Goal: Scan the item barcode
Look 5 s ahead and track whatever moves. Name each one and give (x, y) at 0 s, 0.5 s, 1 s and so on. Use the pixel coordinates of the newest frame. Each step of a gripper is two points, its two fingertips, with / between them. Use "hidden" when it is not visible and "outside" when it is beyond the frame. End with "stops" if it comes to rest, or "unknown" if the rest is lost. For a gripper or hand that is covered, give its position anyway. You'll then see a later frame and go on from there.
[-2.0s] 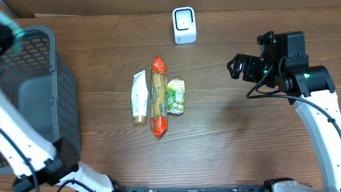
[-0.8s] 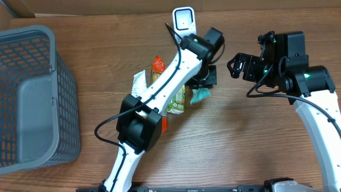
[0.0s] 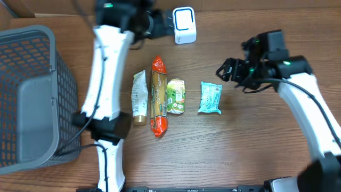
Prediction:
robot's left gripper: (142, 35)/(171, 27) (119, 37)/(147, 27) stops
robot's right gripper: (216, 75)/(234, 80) (198, 96)/(210, 100) (187, 102)/(199, 104) (196, 110)/(208, 113) (214, 99)/(227, 102) (208, 83)/(209, 82) (203, 93)/(203, 93) (202, 96)/(205, 95) (200, 95)/(210, 93) (220, 65)/(238, 65) (226, 82)/(242, 84)

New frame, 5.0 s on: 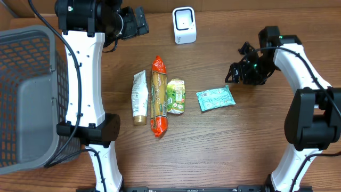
teal wipes packet: (216, 98) (213, 99) (210, 100) (206, 95) (206, 67) (203, 58) (200, 48) (200, 28) hidden (194, 5) (193, 9)
robot's left gripper: (117, 37)/(146, 27) (117, 37)/(146, 27) (117, 37)/(147, 27) (97, 36)/(125, 24) (82, 38)/(109, 24) stops
robot's right gripper: (226, 82)/(242, 84) (220, 93)/(232, 94) (215, 100)/(219, 100) (216, 102)/(216, 102) (219, 60)/(219, 60) (215, 53)/(215, 53) (208, 51)/(208, 51) (213, 23)/(213, 23) outside (198, 4)/(198, 4) (197, 8)/(197, 8)

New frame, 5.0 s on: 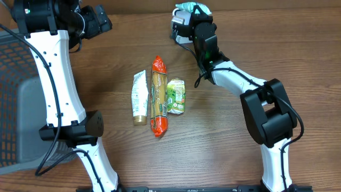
teal wipes packet: (193, 9) (192, 12) (191, 11) (190, 16) (189, 17) (185, 11) (226, 37) (260, 51) (267, 69) (270, 78) (273, 84)
robot's right gripper: (197, 8)/(197, 8) (196, 12)/(196, 12) (194, 10)/(194, 10) (192, 12)/(192, 12) (190, 7)/(190, 7) (197, 12)/(197, 12) (243, 46)/(243, 46) (276, 55)/(276, 55) (275, 76)/(275, 76) (277, 86)/(285, 94) (269, 67)/(279, 75)

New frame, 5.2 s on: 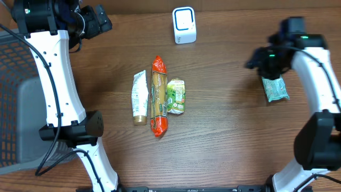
green snack pouch: (176, 97) (176, 97) (176, 97) (176, 97) (174, 97) (177, 96) (187, 73) (189, 53) (191, 50) (191, 60) (192, 26)
robot's right gripper: (245, 67)/(257, 73) (189, 77)/(204, 78) (175, 89)/(191, 90) (177, 91)/(190, 95) (173, 94)/(180, 97) (176, 94)/(177, 94) (188, 69)/(188, 69) (190, 46)/(190, 46) (191, 41)/(191, 41) (191, 53)/(191, 53) (194, 24)/(194, 24)

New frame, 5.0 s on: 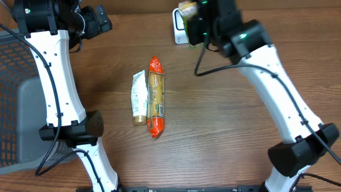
green snack pouch: (192, 23) (202, 3) hidden (183, 7) (185, 10) (190, 15) (205, 28) (253, 68) (262, 81) stops
robot's right gripper: (193, 22)/(193, 22) outside (179, 4)/(179, 4) (180, 11)/(180, 11) (180, 11)/(180, 11) (174, 22)/(174, 22) (219, 19)/(219, 19) (261, 65)/(261, 65) (270, 73)/(279, 90) (263, 53)/(280, 71) (192, 64)/(214, 69)

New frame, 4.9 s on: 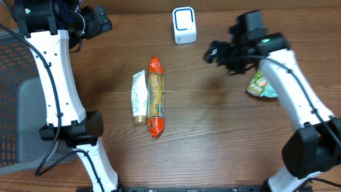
spaghetti pack with orange ends: (156, 97) (156, 97) (156, 97) (154, 97) (169, 96) (189, 94) (195, 99) (186, 107) stops
robot's right gripper: (206, 57)/(227, 65) (158, 87)/(179, 85) (151, 103)/(170, 100) (148, 107)/(161, 105) (162, 106)/(164, 106) (202, 91)/(205, 91) (200, 108)/(205, 105) (167, 128)/(181, 120) (194, 81)/(213, 79) (169, 122)/(185, 115) (175, 146)/(191, 139)

